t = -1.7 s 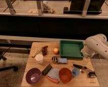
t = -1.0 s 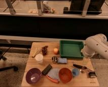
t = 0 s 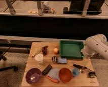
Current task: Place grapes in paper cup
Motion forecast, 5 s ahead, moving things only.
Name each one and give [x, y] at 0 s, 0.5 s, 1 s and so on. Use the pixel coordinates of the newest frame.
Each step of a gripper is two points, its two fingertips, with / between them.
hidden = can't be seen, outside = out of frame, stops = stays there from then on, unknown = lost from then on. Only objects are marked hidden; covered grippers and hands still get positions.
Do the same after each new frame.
robot's right gripper: [84, 63]/[81, 51] [84, 63]/[81, 51] [84, 63]/[81, 51] [84, 63]/[81, 51] [84, 64]/[81, 51] [83, 64]/[79, 52] [80, 63]/[75, 51] [76, 62]/[70, 50] [71, 62]/[65, 51] [66, 63]/[59, 51] [61, 63]/[55, 51]

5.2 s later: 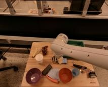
robot's right gripper: [60, 62]/[53, 51] [57, 60]/[51, 49] [54, 59]/[48, 49] [52, 57]/[45, 48] [51, 55]/[44, 46] [50, 54]/[44, 45] [49, 54]/[42, 45] [48, 54]/[42, 45] [47, 53]/[42, 45] [47, 53]/[42, 45] [49, 54]/[44, 45]

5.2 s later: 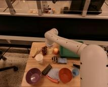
robot's right gripper: [50, 54]/[45, 45] [50, 54]/[46, 45] [49, 55]/[44, 46] [48, 55]/[43, 47] [47, 55]/[42, 47] [46, 55]/[41, 47] [46, 55]/[40, 47] [45, 54]/[40, 46] [45, 54]/[40, 45] [45, 54]/[41, 45] [45, 54]/[41, 46]

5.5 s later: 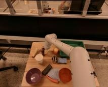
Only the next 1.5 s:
robot's right gripper: [44, 53]/[42, 49] [43, 51]/[43, 51] stops

